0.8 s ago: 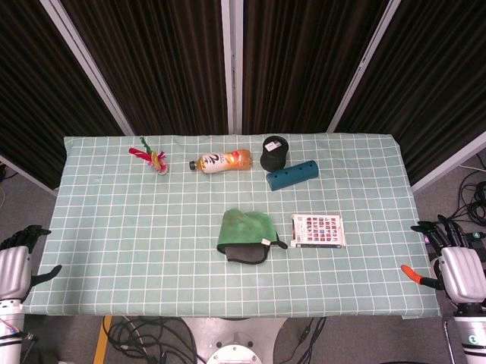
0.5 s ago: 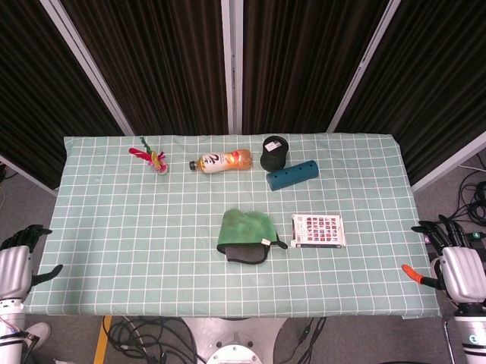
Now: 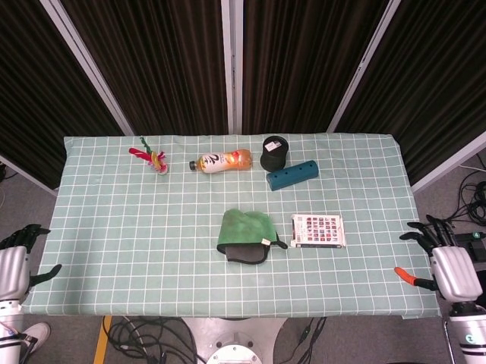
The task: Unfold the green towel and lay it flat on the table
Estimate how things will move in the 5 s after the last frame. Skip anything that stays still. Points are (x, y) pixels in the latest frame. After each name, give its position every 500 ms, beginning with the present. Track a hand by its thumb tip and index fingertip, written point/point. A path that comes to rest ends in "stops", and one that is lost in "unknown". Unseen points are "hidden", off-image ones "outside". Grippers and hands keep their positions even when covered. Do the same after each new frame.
green towel: (246, 236) (246, 236) (246, 236) (246, 236) (244, 235) (247, 229) (230, 210) (219, 194) (215, 198) (208, 207) (205, 205)
left robot hand: (61, 265)/(50, 231) (56, 270)/(44, 236) (55, 271)/(43, 237) (55, 270)/(43, 236) (58, 266)/(46, 232) (89, 248)/(80, 214) (125, 229)/(118, 196) (150, 217)/(142, 187) (158, 213)/(150, 190) (166, 211)/(159, 192) (176, 213)/(169, 194)
right robot hand: (395, 268)/(400, 237) (323, 262)/(316, 237) (279, 252)/(270, 232) (269, 244)/(260, 229) (260, 232)/(254, 222) (243, 207)/(236, 202) (225, 186)/(218, 179) (211, 172)/(203, 164) (193, 176)/(186, 169) (180, 182)/(173, 175) (178, 178)/(171, 170)

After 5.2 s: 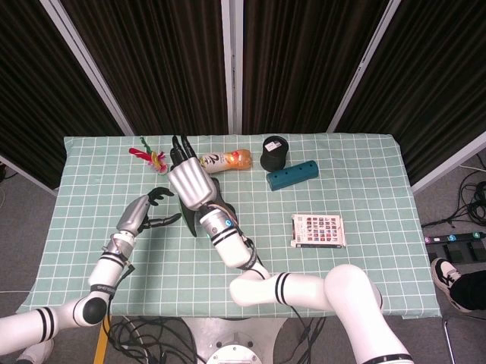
green towel: (204, 203) (204, 201) (204, 198) (202, 199) (208, 200) (209, 192) (206, 188) (207, 211) (219, 228) (225, 240) (229, 251)
left robot hand: (181, 215)/(174, 195) (190, 217)/(180, 196) (189, 218)/(181, 199) (177, 219)/(177, 202) (171, 213)/(173, 197) (163, 198)/(162, 185) (161, 194)/(159, 184) (171, 230)/(170, 221) (180, 255)/(179, 246) (184, 274)/(187, 257) (181, 271)/(192, 232)
right robot hand: (178, 177)/(172, 168) (182, 175)/(175, 167) (191, 172)/(184, 165) (204, 175)/(195, 165) (225, 176)/(217, 165) (234, 169)/(229, 159) (236, 173)/(231, 164) (250, 209)/(243, 204) (260, 237)/(255, 231) (263, 265)/(257, 246) (276, 267)/(266, 227)

